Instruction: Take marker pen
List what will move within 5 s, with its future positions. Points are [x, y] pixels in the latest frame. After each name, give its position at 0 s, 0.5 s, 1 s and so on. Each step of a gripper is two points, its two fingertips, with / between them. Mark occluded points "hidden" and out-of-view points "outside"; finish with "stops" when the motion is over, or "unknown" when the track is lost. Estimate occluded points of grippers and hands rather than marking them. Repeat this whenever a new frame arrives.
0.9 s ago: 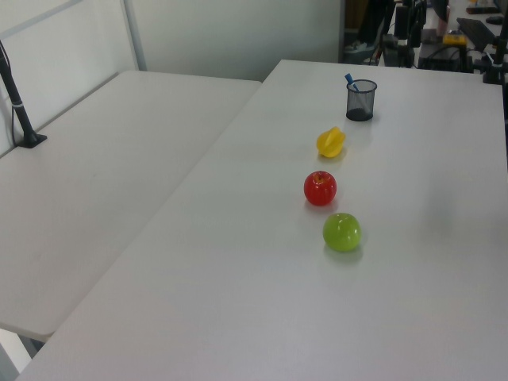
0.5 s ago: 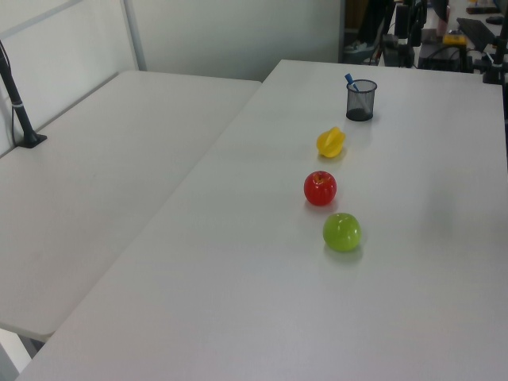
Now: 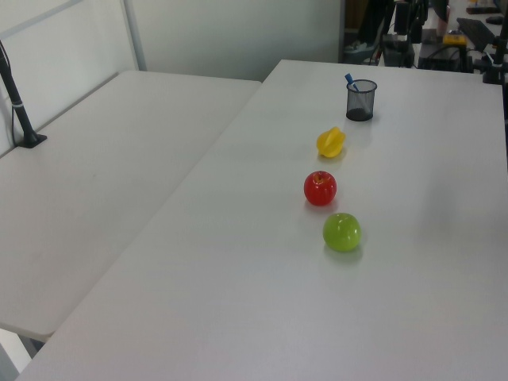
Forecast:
gripper: [414, 42]/[401, 51] [394, 40]/[379, 48] [372, 45]/[355, 52] [353, 58]/[335, 65] [348, 69]/[331, 75] [355, 65]/[341, 70] [353, 69]/[342, 74] [352, 75]/[342, 80] [346, 75]/[339, 79] [343, 75]/[340, 76] [343, 69]/[340, 71]

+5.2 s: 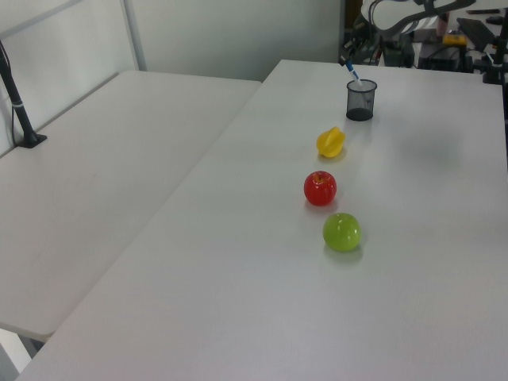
blue and white marker pen: [360, 82] [361, 62] [372, 65] [381, 92] [386, 123] [388, 163] [375, 199] [374, 212] [373, 220] stops
gripper: [344, 61]/[341, 63] [347, 41]/[344, 42] [355, 42]/[352, 43] [354, 78]/[352, 79] [356, 115]/[355, 116] [356, 164]/[355, 166] [343, 192]/[340, 195] [343, 204]/[340, 207] [346, 204]/[338, 214] [346, 197]/[335, 210] [354, 153]/[339, 172]

